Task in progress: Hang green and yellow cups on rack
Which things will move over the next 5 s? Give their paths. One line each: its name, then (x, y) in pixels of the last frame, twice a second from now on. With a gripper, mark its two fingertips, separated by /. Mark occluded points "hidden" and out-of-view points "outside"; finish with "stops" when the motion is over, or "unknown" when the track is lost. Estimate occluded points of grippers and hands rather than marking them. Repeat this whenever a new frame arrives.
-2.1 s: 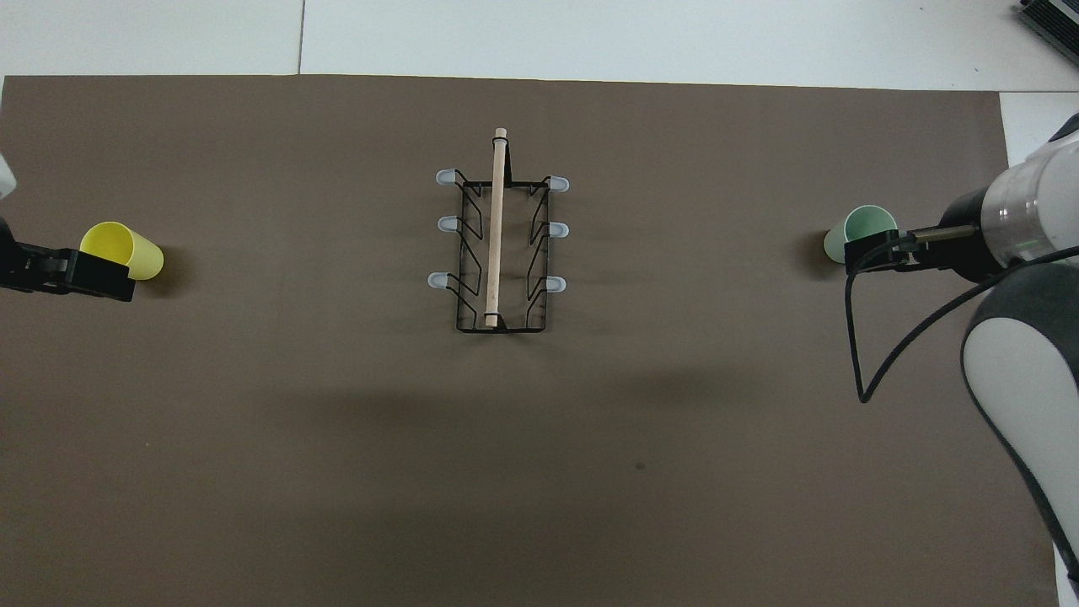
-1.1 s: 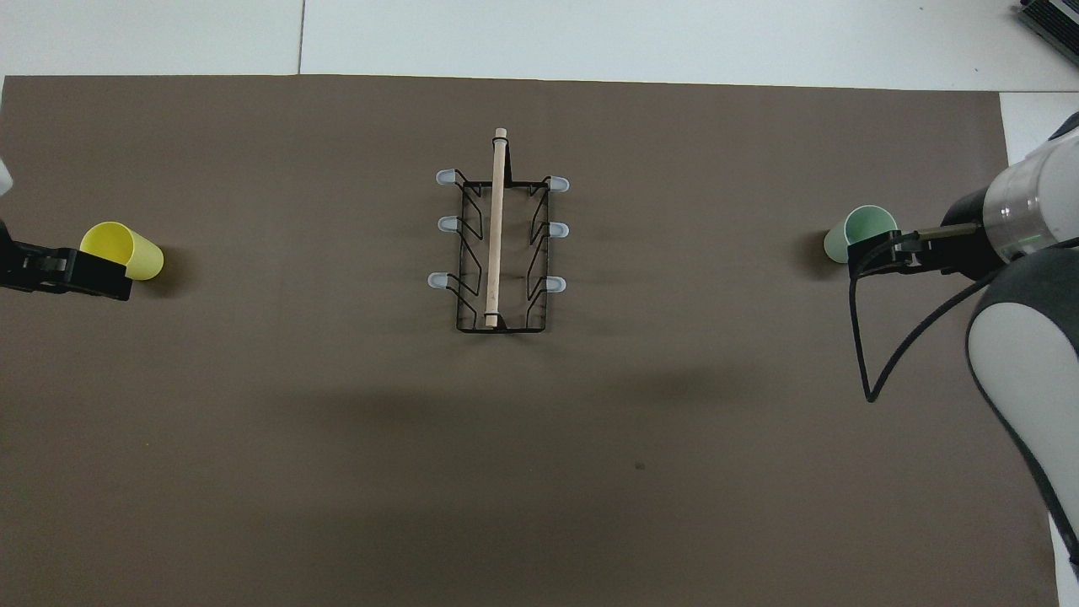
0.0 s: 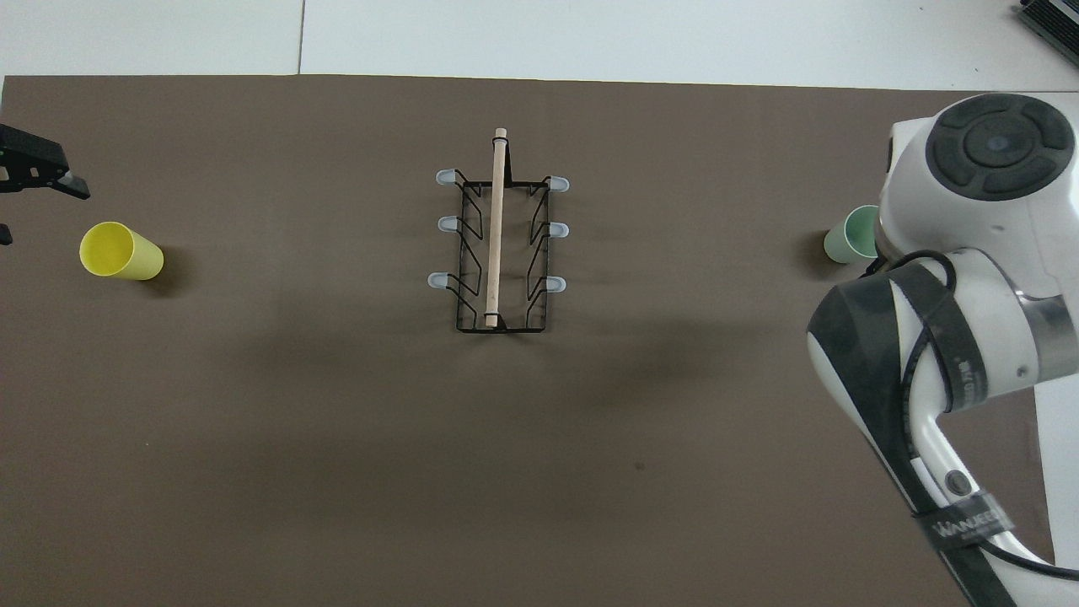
yellow cup: (121, 251) (121, 251) (121, 251) (121, 251) (121, 251) (121, 251) (121, 251) (124, 248) (133, 239) (127, 217) (116, 182)
green cup: (861, 234) (861, 234) (861, 234) (861, 234) (861, 234) (861, 234) (863, 234) (869, 235) (872, 238) (856, 238) (800, 237)
robot's left gripper: (71, 180)/(17, 240) (68, 164)/(49, 234) (46, 174)/(43, 239) (59, 200)/(65, 258) (72, 213)/(83, 269) (77, 232)/(96, 284) (113, 239)/(138, 285) (128, 229)/(160, 273) (135, 225)/(166, 270) (140, 209)/(163, 241) (105, 159)/(128, 199)
robot's right gripper: (934, 227)/(892, 296) (878, 206)/(869, 277) (818, 201)/(819, 266) (794, 213)/(795, 272) (816, 212)/(825, 268) (837, 212)/(851, 266) (845, 212)/(863, 265) (856, 219)/(868, 254) (856, 214)/(867, 249) (843, 215)/(844, 254) (803, 228)/(788, 268)

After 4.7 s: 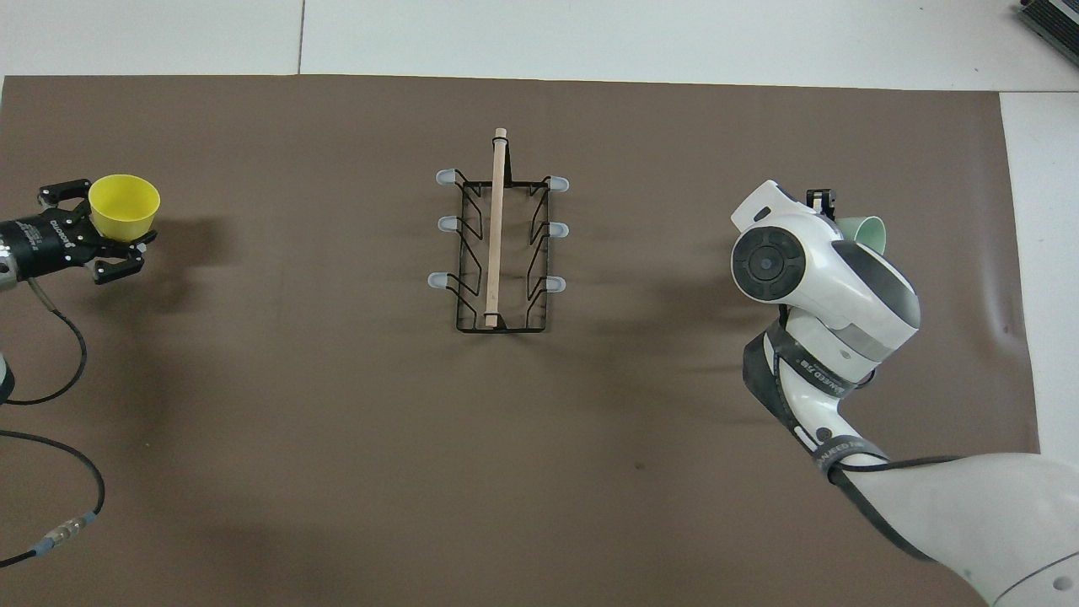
yellow cup: (123, 207) (112, 169) (167, 183) (232, 190) (271, 198) (305, 208) (338, 218) (362, 230) (386, 245) (416, 258) (427, 268)
green cup: (850, 238) (776, 236) (697, 231) (668, 229) (630, 255) (588, 285) (564, 283) (555, 266) (553, 257) (550, 260) (545, 269)
robot's left gripper: (123, 187)/(148, 221) (111, 152)/(130, 194) (171, 161)/(169, 206) (229, 165)/(214, 208) (272, 159)/(251, 199) (314, 174)/(286, 211) (340, 177)/(305, 209) (363, 200)/(326, 229) (406, 222)/(367, 247) (418, 225)/(378, 248) (434, 241)/(394, 261)
robot's right gripper: (824, 217)/(821, 257) (776, 222)/(756, 261) (699, 202)/(672, 241) (651, 197)/(626, 238) (640, 215)/(612, 257) (565, 258)/(535, 298) (559, 251)/(529, 287) (548, 232)/(517, 266) (547, 222)/(516, 255) (547, 226)/(516, 257) (540, 242)/(509, 273)

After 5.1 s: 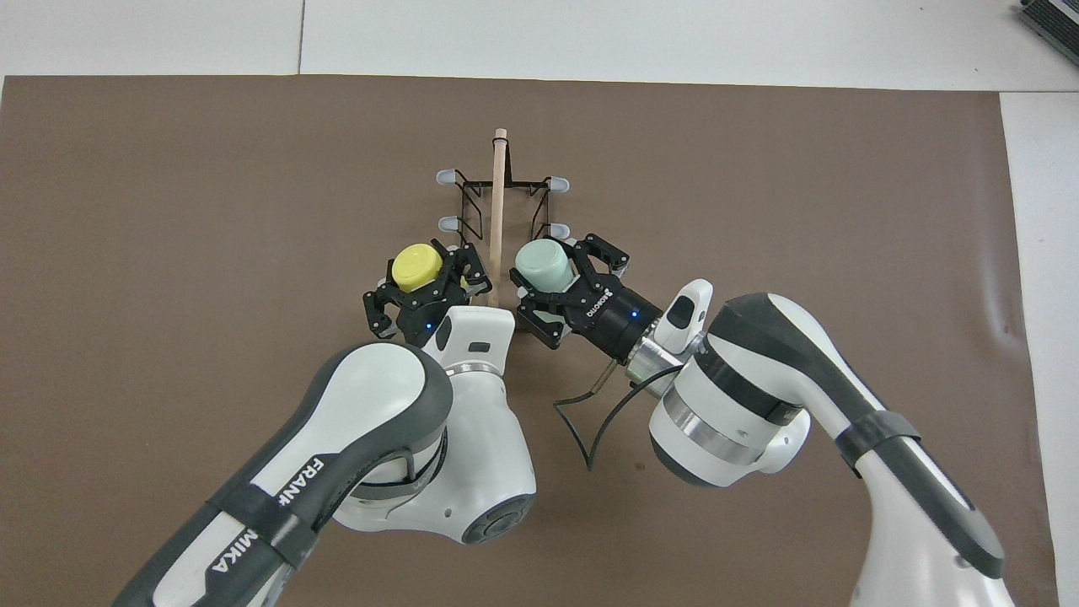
robot's left gripper: (437, 243)/(397, 263) (441, 244)/(394, 266) (441, 233)/(378, 266) (405, 194)/(339, 230) (328, 147)/(255, 178) (236, 141)/(154, 162) (172, 200)/(86, 212) (126, 261)/(37, 261) (111, 266)/(22, 265) (102, 273)/(14, 272) (101, 275)/(13, 275)
robot's right gripper: (536, 245)/(507, 277) (533, 255)/(506, 286) (551, 268)/(510, 310) (576, 273)/(528, 312) (618, 263)/(563, 305) (656, 231)/(598, 282) (690, 173)/(640, 236) (716, 148)/(676, 220) (771, 159)/(747, 238) (851, 195)/(841, 275) (922, 235)/(915, 316)

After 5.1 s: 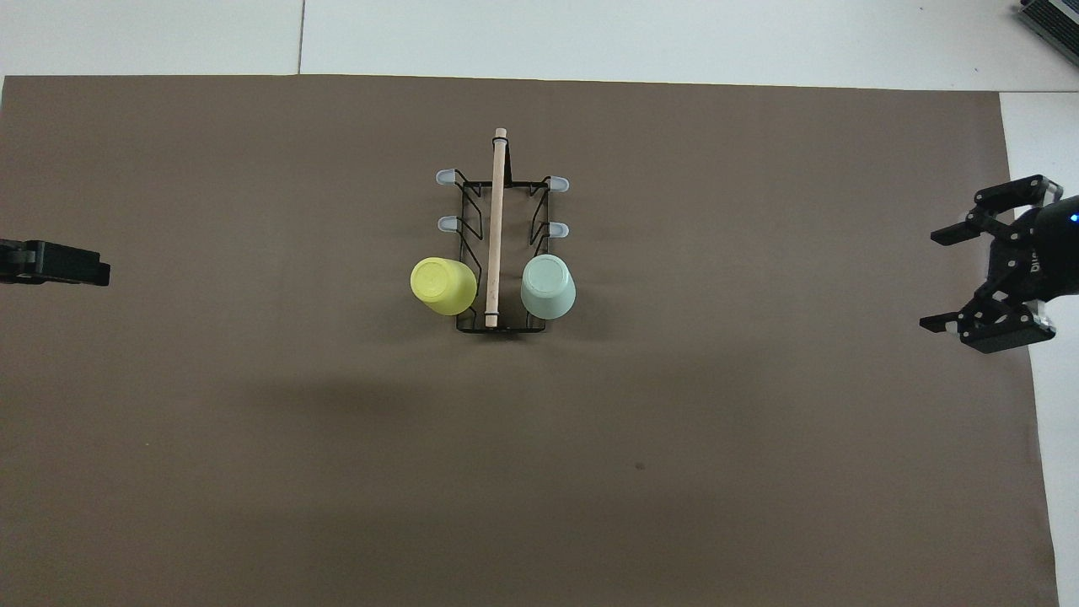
robot's right gripper: (934, 241)/(924, 320) (963, 262)/(930, 329) (908, 282)/(845, 328) (914, 279)/(848, 321) (935, 249)/(865, 288) (935, 258)/(863, 292) (916, 266)/(838, 293) (921, 265)/(842, 293) (925, 267)/(845, 295) (939, 266)/(858, 292) (934, 267)/(853, 293)

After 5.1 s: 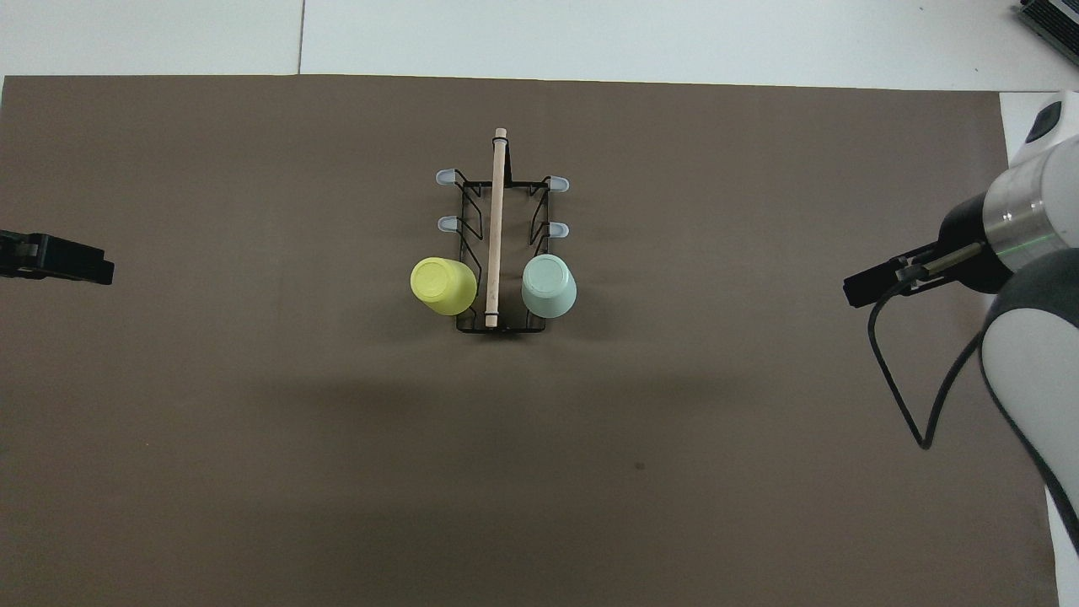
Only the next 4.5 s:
robot's right gripper: (934, 267)/(853, 293) (935, 267)/(854, 293) (969, 265)/(885, 288) (1001, 266)/(916, 285) (1000, 266)/(915, 285) (1008, 266)/(920, 287) (1018, 264)/(928, 285) (1015, 262)/(926, 283) (997, 272)/(905, 275) (992, 275)/(900, 271)

